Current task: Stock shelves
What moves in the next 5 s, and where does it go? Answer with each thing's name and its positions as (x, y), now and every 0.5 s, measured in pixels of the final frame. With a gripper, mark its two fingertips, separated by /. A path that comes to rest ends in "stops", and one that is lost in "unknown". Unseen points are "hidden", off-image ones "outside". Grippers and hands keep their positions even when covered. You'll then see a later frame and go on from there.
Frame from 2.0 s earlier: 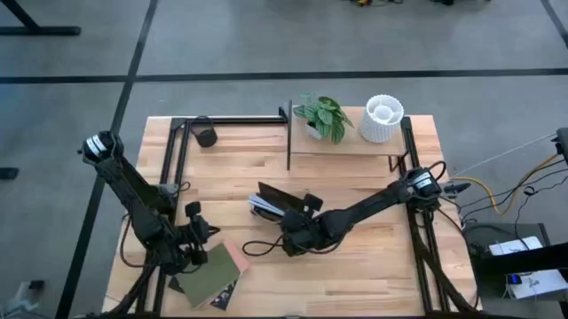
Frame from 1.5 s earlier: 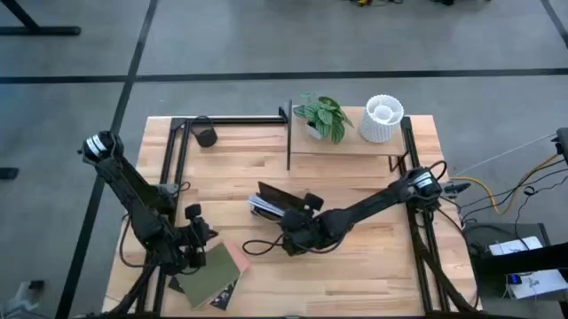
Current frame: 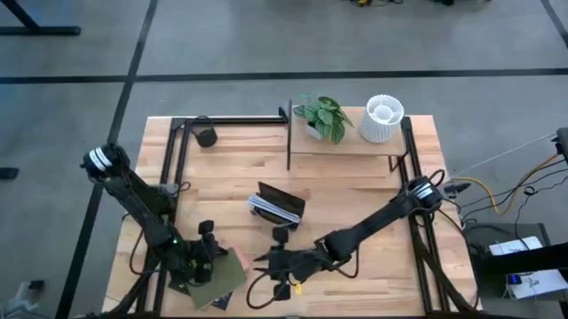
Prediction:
green notebook: (214, 279) (222, 271) (224, 269) (228, 270) (231, 271) (232, 271) (234, 266) stops
left gripper: (228, 252)/(226, 253) (235, 244)/(234, 246) (232, 245)/(230, 248) (234, 251)/(232, 254) (238, 254)/(236, 256) (240, 255)/(238, 257) (240, 248)/(238, 251) (240, 243)/(238, 246) (241, 244)/(239, 247) (242, 245)/(240, 248) (233, 239)/(231, 241)
right gripper: (253, 260)/(253, 269) (243, 280)/(245, 287) (243, 286)/(245, 292) (248, 285)/(250, 291) (252, 281)/(253, 289) (255, 277)/(255, 287) (253, 268)/(253, 280) (251, 261)/(252, 273) (252, 260)/(253, 270) stops

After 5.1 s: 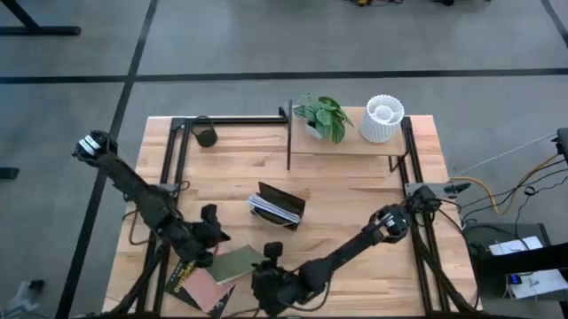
green notebook: (237, 265) (239, 276) (247, 275) (249, 280) (247, 277) (245, 273) (244, 269) (243, 267) (242, 261) (249, 243) (261, 229)
left gripper: (231, 237)/(229, 239) (228, 247)/(223, 252) (239, 254)/(219, 272) (245, 254)/(224, 279) (246, 256)/(225, 280) (244, 257)/(224, 277) (240, 256)/(223, 271) (238, 257)/(226, 265) (239, 251)/(232, 257) (244, 235)/(240, 240) (250, 225)/(247, 230)
right gripper: (251, 264)/(252, 269) (259, 275)/(260, 280) (268, 275)/(269, 281) (269, 280)/(270, 285) (268, 275)/(269, 281) (266, 271)/(267, 277) (263, 266)/(264, 273) (259, 261)/(259, 269) (263, 259)/(261, 271) (276, 261)/(272, 267) (283, 262)/(281, 267)

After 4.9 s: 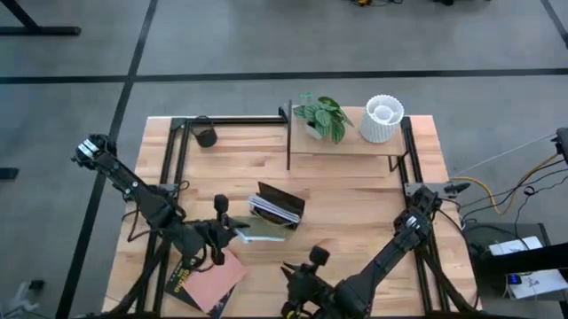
green notebook: (261, 229) (262, 229) (266, 225) (266, 212) (268, 213) (269, 214) (260, 219) (226, 262) (215, 281) (216, 285) (224, 279)
left gripper: (250, 225)/(248, 229) (250, 227)/(247, 231) (256, 222)/(253, 227) (260, 207)/(257, 214) (262, 211)/(259, 216) (263, 212)/(259, 217) (253, 216)/(249, 221) (223, 254)/(218, 258) (216, 270)/(211, 274) (217, 274)/(211, 279) (222, 267)/(210, 277)
right gripper: (283, 262)/(280, 267) (283, 263)/(281, 266) (284, 262)/(282, 265) (283, 261)/(281, 263) (283, 261)/(281, 263) (283, 261)/(281, 263) (284, 258)/(282, 262) (263, 265)/(260, 273) (242, 284)/(243, 299) (236, 287)/(240, 301) (235, 278)/(238, 288)

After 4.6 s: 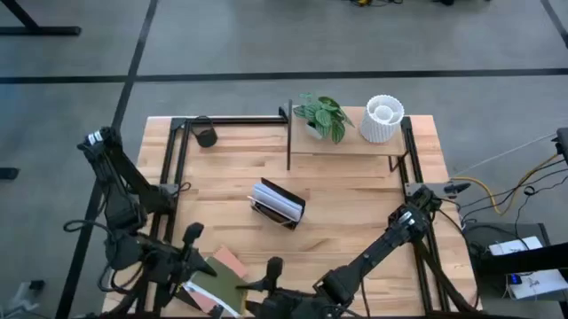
green notebook: (217, 285) (225, 278) (237, 259) (254, 225) (271, 191) (271, 189) (271, 189) stops
left gripper: (217, 275)/(211, 279) (222, 265)/(210, 276) (228, 254)/(213, 268) (233, 238)/(223, 252) (238, 223)/(233, 236) (249, 209)/(248, 218) (254, 202)/(255, 212) stops
right gripper: (235, 287)/(240, 300) (235, 276)/(237, 285) (240, 255)/(241, 262) (253, 220)/(252, 225) (265, 184)/(263, 188) (264, 182)/(261, 185) (265, 183)/(262, 186) (267, 186)/(264, 190) stops

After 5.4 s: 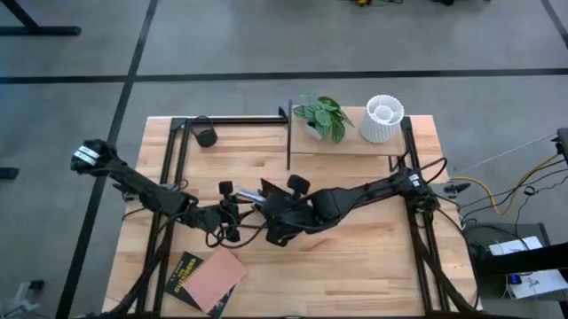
green notebook: (264, 204) (267, 202) (274, 204) (276, 198) (275, 203) stops
right gripper: (259, 191)/(256, 202) (259, 190)/(254, 205) (260, 189)/(254, 201) (263, 182)/(254, 187) (263, 188)/(258, 192) (264, 189)/(259, 193) (266, 190)/(259, 197) (271, 194)/(264, 207) (276, 198)/(268, 211) (281, 201)/(272, 216) (285, 203)/(276, 219)

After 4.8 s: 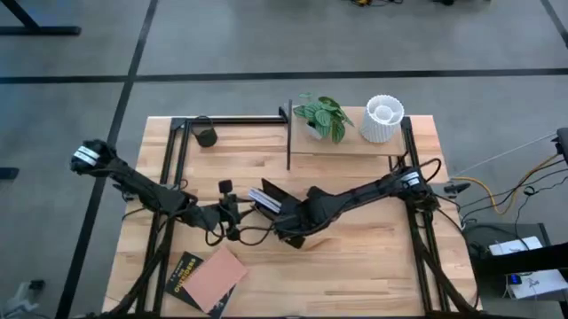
left gripper: (254, 199)/(255, 209) (253, 194)/(254, 203) (253, 189)/(254, 198) (252, 185)/(254, 193) (253, 185)/(254, 194) (254, 185)/(255, 195) (251, 183)/(253, 194) (249, 183)/(252, 195) (248, 188)/(251, 198) (234, 195)/(235, 208) (226, 229)/(226, 242)
right gripper: (284, 203)/(275, 219) (287, 204)/(278, 220) (290, 205)/(281, 221) (292, 207)/(284, 222) (292, 207)/(284, 222) (292, 207)/(284, 222) (289, 204)/(280, 219) (292, 207)/(284, 222) (292, 208)/(284, 222) (292, 208)/(284, 222) (291, 234)/(282, 242)

